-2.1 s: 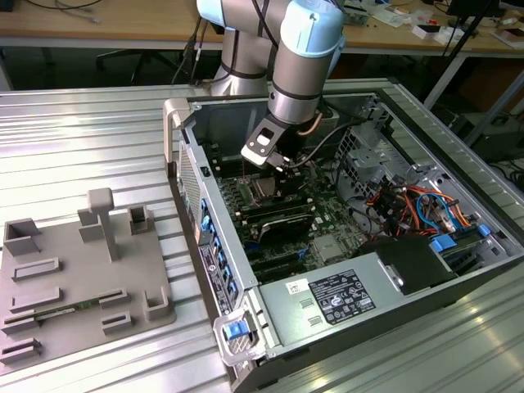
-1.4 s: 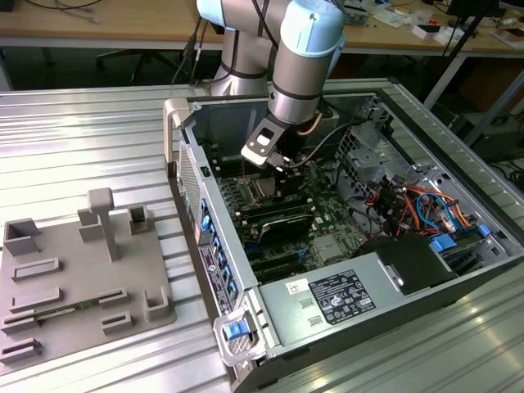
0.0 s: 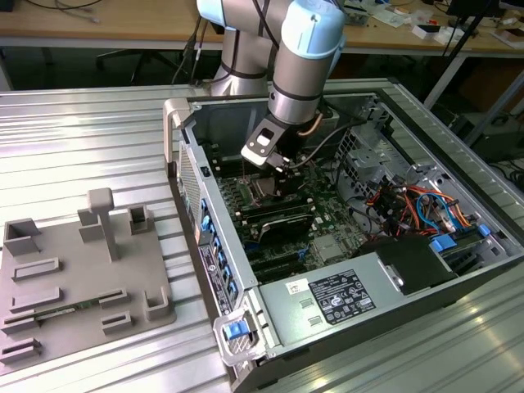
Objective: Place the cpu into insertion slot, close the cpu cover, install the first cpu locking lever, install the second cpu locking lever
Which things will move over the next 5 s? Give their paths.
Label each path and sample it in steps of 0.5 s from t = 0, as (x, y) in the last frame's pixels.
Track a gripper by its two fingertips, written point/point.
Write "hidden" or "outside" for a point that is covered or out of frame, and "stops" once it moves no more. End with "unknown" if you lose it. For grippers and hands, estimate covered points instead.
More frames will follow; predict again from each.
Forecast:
gripper: (277, 199)/(265, 178) (276, 199)/(265, 178) (275, 197)/(264, 176) (275, 197)/(264, 175) (275, 197)/(264, 176) (276, 197)/(264, 176) (277, 195)/(265, 174) (275, 189)/(268, 176) (273, 182)/(272, 180) stops

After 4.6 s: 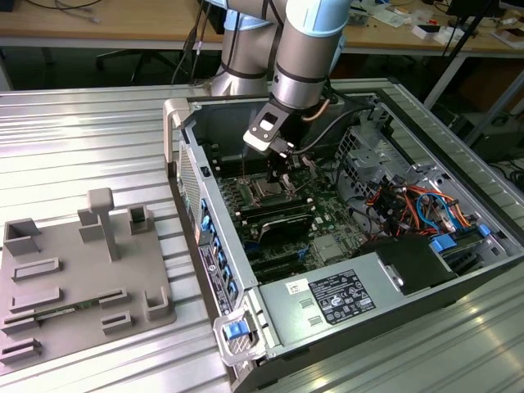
gripper: (272, 181)/(272, 181) (272, 181)/(272, 181) (272, 181)/(272, 181) (275, 180)/(275, 180) (277, 180)/(277, 179) (279, 175)/(278, 175) (280, 173)/(280, 173) (290, 172)/(290, 171) (295, 168)/(295, 168) (300, 164)/(299, 163) (310, 162)/(310, 161)

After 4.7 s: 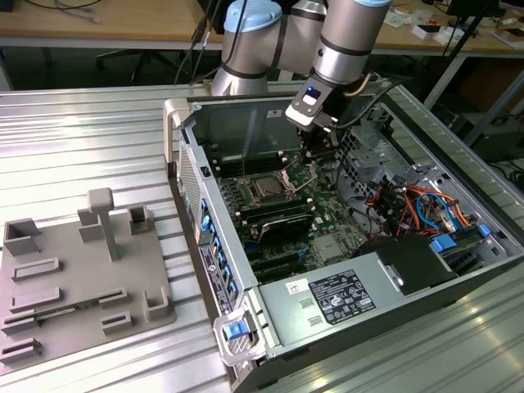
gripper: (304, 163)/(304, 162) (316, 160)/(316, 160) (325, 159)/(325, 159) (323, 163)/(323, 163) (321, 166)/(321, 166) (317, 168)/(317, 168) (315, 168)/(315, 168) stops

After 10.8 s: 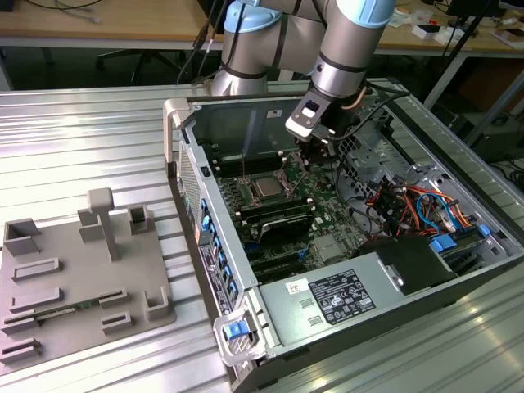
metal CPU socket cover: (292, 172) (292, 172) (291, 172) (290, 172) (290, 172) (290, 172) (289, 172) (289, 172) (289, 172) (288, 172) (276, 182)

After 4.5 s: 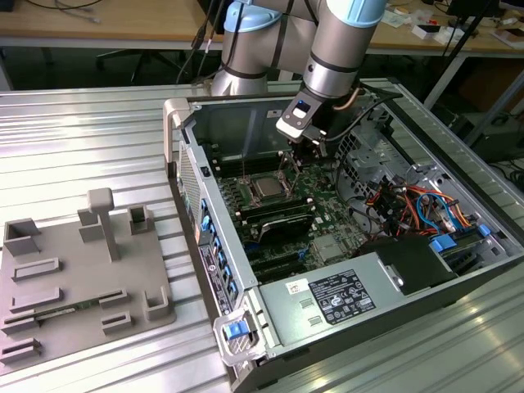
metal CPU socket cover: (288, 172) (276, 182) (269, 188) stops
gripper: (295, 171)/(295, 171) (295, 171)/(295, 171) (294, 171)/(294, 171) (294, 171)/(294, 171) (293, 171)/(293, 171) (290, 172)/(289, 172) (287, 172)/(287, 172) (284, 173)/(283, 173) (281, 174)/(280, 173) (277, 174)/(277, 174) (273, 175)/(273, 175)

